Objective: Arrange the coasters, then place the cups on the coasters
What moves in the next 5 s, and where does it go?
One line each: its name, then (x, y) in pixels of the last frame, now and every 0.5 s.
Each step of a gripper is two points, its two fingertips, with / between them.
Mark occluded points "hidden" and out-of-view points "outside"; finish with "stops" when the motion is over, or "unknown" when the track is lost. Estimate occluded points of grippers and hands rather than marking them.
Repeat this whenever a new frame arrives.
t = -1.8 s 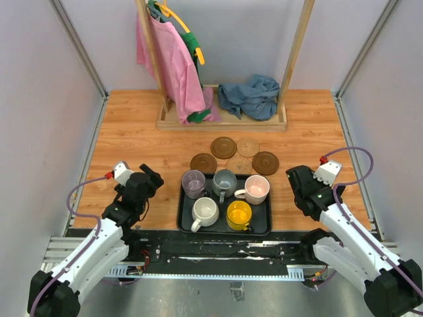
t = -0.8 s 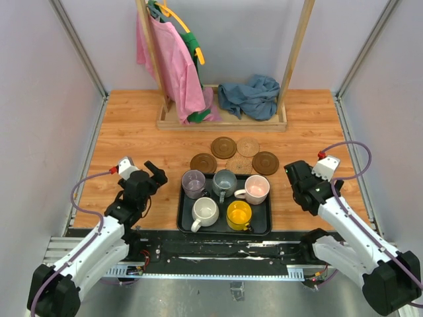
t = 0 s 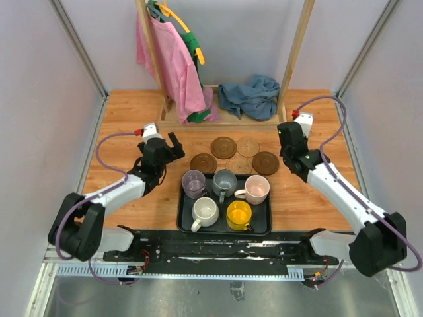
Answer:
dark brown coaster: (223, 148) (223, 148) (223, 148) (223, 148) (224, 148) (222, 148) (209, 147) (194, 145) (183, 145) (178, 145) (178, 143)
dark brown coaster: (204, 164) (204, 164) (204, 164) (204, 164) (204, 164) (202, 164) (193, 165) (184, 166) (183, 166) (183, 166) (186, 164)
dark brown coaster: (266, 163) (266, 163) (266, 163) (266, 163) (266, 163) (269, 163) (283, 161) (294, 159) stops
light woven coaster: (239, 166) (239, 166) (239, 166) (239, 166) (239, 166) (243, 166) (257, 164) (267, 163) stops
robot's left gripper: (161, 151)/(181, 144) (197, 132)/(214, 133) (208, 140)/(225, 145) (217, 145)/(220, 146) (223, 147)/(223, 147) (224, 151)/(224, 151) (202, 146)/(202, 146) (191, 145)/(191, 145) (176, 145)/(176, 145) (170, 151)/(170, 151) (184, 165)/(184, 165)
robot's right gripper: (288, 147)/(294, 149) (264, 152)/(264, 152) (250, 159)/(251, 159) (247, 161)/(248, 161) (244, 165)/(244, 165) (248, 165)/(248, 165) (264, 162)/(265, 162) (280, 155)/(280, 155) (277, 146)/(277, 146) (275, 157)/(275, 157) (266, 157)/(266, 157)

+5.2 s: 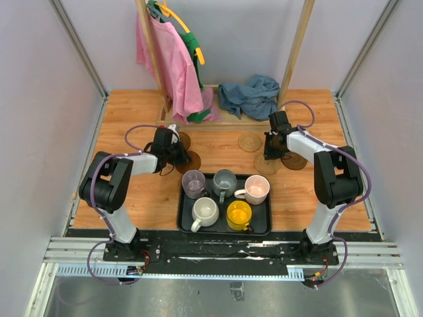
dark brown coaster: (188, 162) (198, 153) (206, 145) stops
light woven coaster: (250, 142) (250, 141) (249, 140) (249, 140) (249, 140) (245, 142) (238, 145) stops
light woven coaster: (267, 163) (267, 156) (268, 147) stops
robot's left gripper: (191, 159)/(191, 159) (205, 150)/(205, 150) (210, 142)/(210, 142) (203, 138)/(203, 138) (182, 146)/(182, 146) (176, 147)/(176, 147) (175, 147)/(175, 147) (176, 143)/(176, 143) (175, 141)/(175, 141) (169, 145)/(169, 145) (171, 133)/(171, 133)
robot's right gripper: (265, 159)/(266, 159) (265, 155)/(265, 155) (266, 144)/(266, 144) (265, 135)/(266, 135) (250, 137)/(250, 137) (237, 143)/(237, 143) (231, 145)/(231, 145) (227, 145)/(228, 145) (236, 135)/(237, 135) (256, 143)/(257, 143) (266, 148)/(267, 148)

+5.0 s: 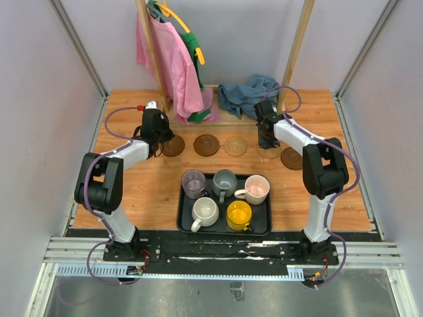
dark brown coaster: (294, 158) (294, 158) (294, 158) (294, 158) (294, 158) (294, 158) (294, 158) (294, 158) (294, 151) (294, 148) (294, 148)
robot's right gripper: (266, 148)/(267, 148) (262, 150)/(263, 150) (259, 150)/(260, 150) (260, 150)/(260, 150) (261, 144)/(261, 144) (286, 153)/(287, 154) (295, 157)/(295, 157) (295, 155)/(296, 155) (294, 149)/(295, 149) stops

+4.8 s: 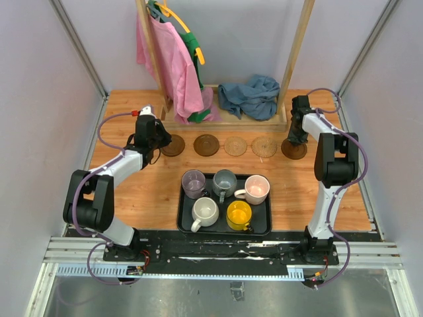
robot's left gripper: (170, 135)/(170, 135) (169, 135)/(169, 135) (178, 135)/(178, 135) (193, 127)/(193, 127) (189, 130)/(189, 130) (173, 145)/(176, 145) (163, 149)/(166, 148) (166, 161)/(170, 161) (169, 166)/(172, 165) stops
robot's right gripper: (294, 146)/(294, 146) (294, 139)/(295, 139) (295, 133)/(295, 133) (302, 128)/(303, 129) (300, 121)/(323, 129) (310, 127)/(333, 137) (311, 131)/(335, 142) (279, 153)/(304, 156) (266, 184)/(284, 183) (264, 189)/(278, 189) (264, 189)/(269, 188)

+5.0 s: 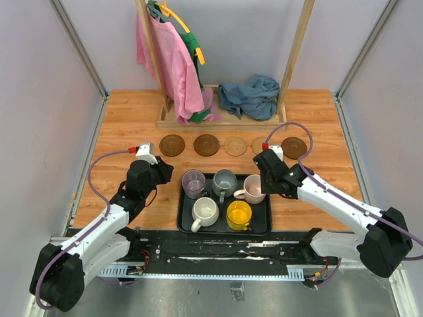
pink mug: (254, 189) (253, 184) (249, 180) (246, 179) stops
robot's right gripper: (264, 188)/(268, 188) (266, 176)/(267, 176) (256, 168)/(257, 167) (242, 163)/(256, 156) (249, 177)/(272, 172) (268, 192)/(280, 192) (265, 199)/(273, 199) (266, 202)/(268, 201) (266, 205)/(267, 205) (262, 192)/(278, 192) (252, 188)/(272, 189)

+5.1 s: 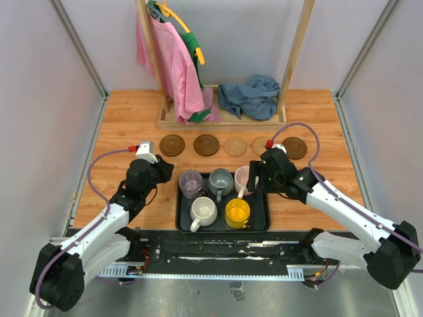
pink mug: (246, 181) (246, 181) (246, 181) (248, 182) (248, 182) (248, 182) (248, 181) (249, 181) (254, 177) (271, 156) (293, 140)
robot's right gripper: (248, 186)/(269, 187) (240, 188)/(260, 188) (240, 191)/(260, 191) (252, 197)/(272, 196) (249, 199)/(265, 197) (247, 196)/(260, 194) (250, 197)/(257, 196) (252, 198)/(255, 197) (258, 191)/(261, 190) (269, 175)/(273, 175) (294, 153)/(298, 153)

